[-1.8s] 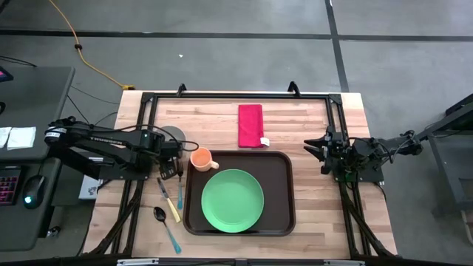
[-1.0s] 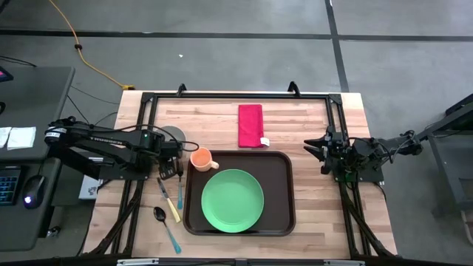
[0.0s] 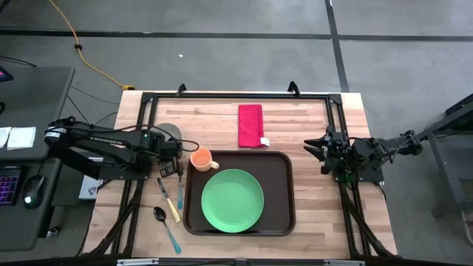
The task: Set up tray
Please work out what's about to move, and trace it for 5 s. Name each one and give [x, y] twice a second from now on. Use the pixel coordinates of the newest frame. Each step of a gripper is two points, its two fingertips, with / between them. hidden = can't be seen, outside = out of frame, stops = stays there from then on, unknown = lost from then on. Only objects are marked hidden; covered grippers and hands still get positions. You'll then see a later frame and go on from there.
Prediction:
grey bowl: [164, 141] [164, 141] [165, 140] [168, 135] [169, 129] [169, 123] [180, 117] [196, 117] [206, 125] [214, 135] [222, 144]
robot's left gripper: [168, 157]/[169, 159] [169, 157]/[169, 158] [170, 154]/[170, 155] [174, 150]/[174, 150] [175, 145]/[175, 145] [175, 138]/[176, 139] [183, 134]/[183, 134] [198, 135]/[198, 136] [204, 137]/[205, 138] [210, 148]/[210, 148] [217, 161]/[217, 162]

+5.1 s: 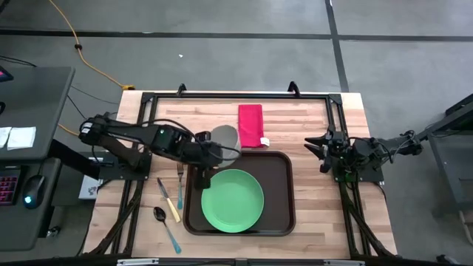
grey bowl: [223, 146] [231, 151] [232, 156] [232, 165] [232, 175] [233, 183] [234, 190] stops
robot's left gripper: [218, 164]/[218, 165] [225, 171]/[225, 172] [226, 175]/[226, 176] [227, 186]/[227, 186] [224, 200]/[224, 200] [226, 204]/[226, 205] [226, 211]/[226, 212] [227, 216]/[227, 216] [224, 212]/[224, 212] [228, 210]/[228, 210] [228, 212]/[228, 213]

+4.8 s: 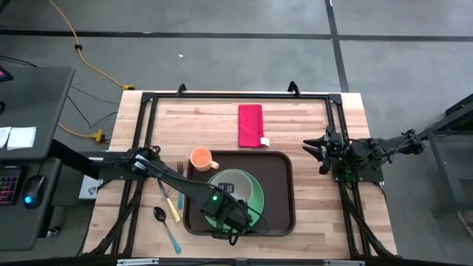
robot's left gripper: [228, 211]/[228, 212] [228, 212]/[228, 213] [230, 216]/[230, 217] [229, 218]/[229, 218] [229, 218]/[229, 220] [231, 220]/[231, 222] [231, 219]/[230, 222] [231, 218]/[230, 223] [228, 214]/[227, 220] [230, 208]/[230, 214] [230, 203]/[230, 209]

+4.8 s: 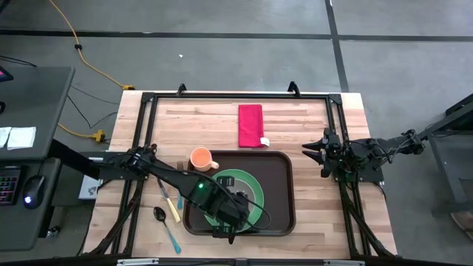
robot's left gripper: [233, 205]/[232, 212] [227, 198]/[226, 204] [228, 188]/[227, 195] [226, 181]/[226, 187] [224, 174]/[224, 180] [223, 170]/[223, 177] [222, 169]/[222, 176] [220, 172]/[220, 178] [220, 167]/[220, 173] [214, 158]/[214, 164] [204, 156]/[204, 162]

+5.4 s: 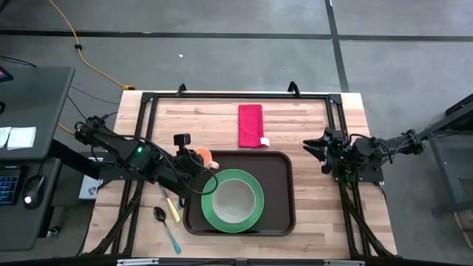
robot's left gripper: [203, 156]/[203, 163] [199, 154]/[200, 160] [193, 151]/[194, 157] [187, 148]/[189, 154] [185, 146]/[186, 152] [184, 147]/[185, 153] [182, 147]/[183, 153] [181, 148]/[182, 153] [178, 148]/[179, 153] stops
robot's right gripper: [303, 147]/[303, 143] [303, 145]/[303, 141] [299, 140]/[300, 136] [291, 134]/[293, 130] [289, 131]/[290, 127] [288, 128]/[290, 124] [285, 126]/[286, 123] [280, 126]/[281, 123] [270, 119]/[273, 115] [266, 117]/[269, 114] [268, 114]/[270, 112]

